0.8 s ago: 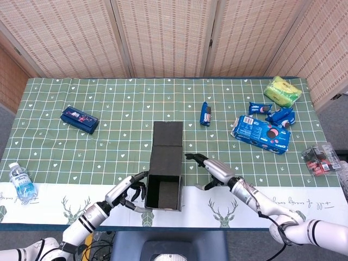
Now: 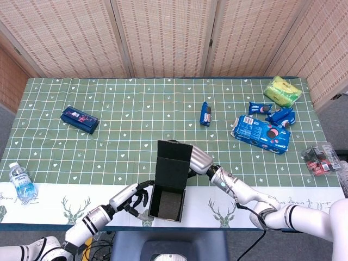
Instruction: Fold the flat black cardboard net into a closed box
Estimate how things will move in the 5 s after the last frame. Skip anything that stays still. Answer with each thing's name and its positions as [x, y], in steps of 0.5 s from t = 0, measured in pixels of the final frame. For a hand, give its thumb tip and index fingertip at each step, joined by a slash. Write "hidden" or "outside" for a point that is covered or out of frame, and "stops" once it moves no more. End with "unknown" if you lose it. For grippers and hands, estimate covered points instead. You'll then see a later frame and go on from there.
black cardboard box: [170, 185] [170, 195] [166, 190] [164, 181] [160, 176] [160, 176] [159, 173] stops
left robot hand: [153, 219]/[155, 182] [154, 210]/[160, 178] [152, 199]/[153, 168] [152, 190]/[148, 159] [149, 192]/[147, 158] [140, 194]/[139, 158] [129, 193]/[129, 157] [125, 195]/[126, 159] [127, 197]/[127, 161] [125, 197]/[126, 160] [112, 190]/[111, 153]
right robot hand: [178, 175]/[163, 144] [164, 173]/[153, 149] [162, 185]/[151, 159] [164, 185]/[152, 161] [164, 184]/[153, 159] [165, 185]/[152, 159] [165, 180]/[154, 168] [165, 180]/[152, 169] [166, 182]/[155, 171] [167, 181]/[156, 170] [193, 173]/[181, 158]

